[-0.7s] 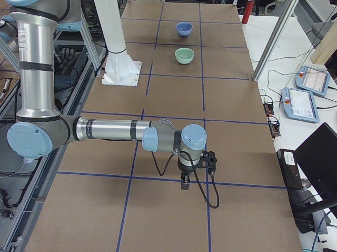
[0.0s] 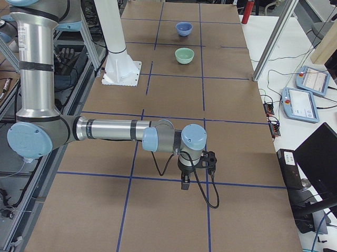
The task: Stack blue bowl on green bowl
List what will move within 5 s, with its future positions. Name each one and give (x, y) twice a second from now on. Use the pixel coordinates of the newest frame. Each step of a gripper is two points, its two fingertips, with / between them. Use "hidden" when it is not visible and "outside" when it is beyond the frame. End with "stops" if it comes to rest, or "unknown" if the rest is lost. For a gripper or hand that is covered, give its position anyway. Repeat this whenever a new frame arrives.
blue bowl: (184, 29) (184, 29) (184, 29) (184, 29) (184, 29) (184, 29) (185, 27) (186, 28) (189, 36) (189, 43) (187, 48)
right gripper: outside outside outside (186, 20)/(185, 16) (185, 22)/(184, 19) (184, 24)/(184, 22) (184, 23)/(184, 21) (185, 23)/(185, 21) (186, 31)/(185, 30) (186, 37)/(185, 35) (186, 41)/(183, 37)

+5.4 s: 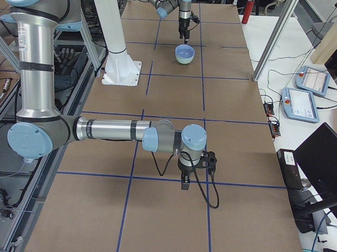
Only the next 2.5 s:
right gripper: (186, 44)/(181, 39) (189, 28)/(187, 23) outside outside outside outside

